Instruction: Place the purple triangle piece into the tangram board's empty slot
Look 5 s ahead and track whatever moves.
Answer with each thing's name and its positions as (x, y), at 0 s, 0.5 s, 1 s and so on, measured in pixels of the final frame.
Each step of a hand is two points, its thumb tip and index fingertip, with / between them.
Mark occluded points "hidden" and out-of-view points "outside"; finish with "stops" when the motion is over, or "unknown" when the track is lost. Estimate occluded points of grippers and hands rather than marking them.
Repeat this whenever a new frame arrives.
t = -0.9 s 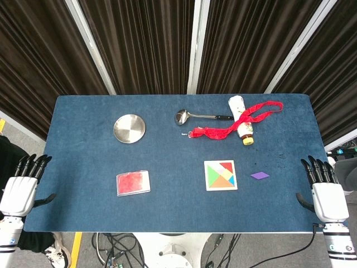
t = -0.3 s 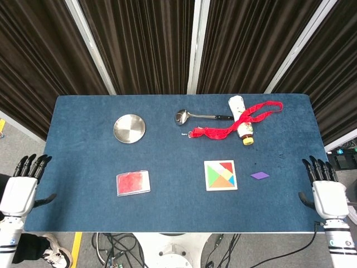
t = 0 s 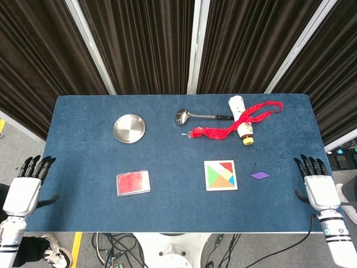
purple parallelogram tangram piece: (260, 175) (260, 175) (260, 175) (260, 175) (260, 175) (261, 176) (262, 176) (261, 173) (250, 165) (225, 165) (220, 164)
left robot hand: (59, 196)/(55, 159) (58, 197)/(55, 159) (58, 197)/(56, 160) (60, 197)/(58, 160) (60, 197)/(59, 160) (61, 198)/(60, 161) (61, 199)/(61, 162) (60, 200)/(60, 162) (57, 199)/(55, 162) (55, 199)/(51, 162) (53, 199)/(49, 163)
right robot hand: (296, 191)/(295, 159) (281, 185)/(271, 157) (266, 184)/(256, 158) (263, 181)/(255, 163) (262, 181)/(256, 169) (262, 181)/(258, 173) (263, 180)/(261, 173) (261, 176)/(259, 169) (250, 169)/(248, 161) (225, 169)/(224, 161) (221, 168)/(220, 160)

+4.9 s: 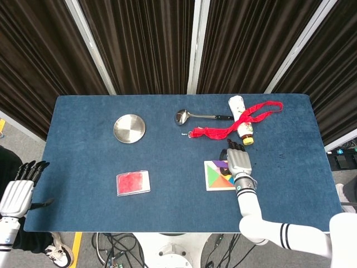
right robot hand: (221, 168)/(221, 160) (219, 168)/(219, 161) (217, 169)/(217, 162) (216, 169)/(216, 162) (216, 169)/(215, 162) (216, 170)/(214, 158) (213, 170)/(209, 157) (211, 170)/(207, 162) (213, 170)/(210, 167) (216, 170)/(212, 168) (220, 169)/(216, 162)

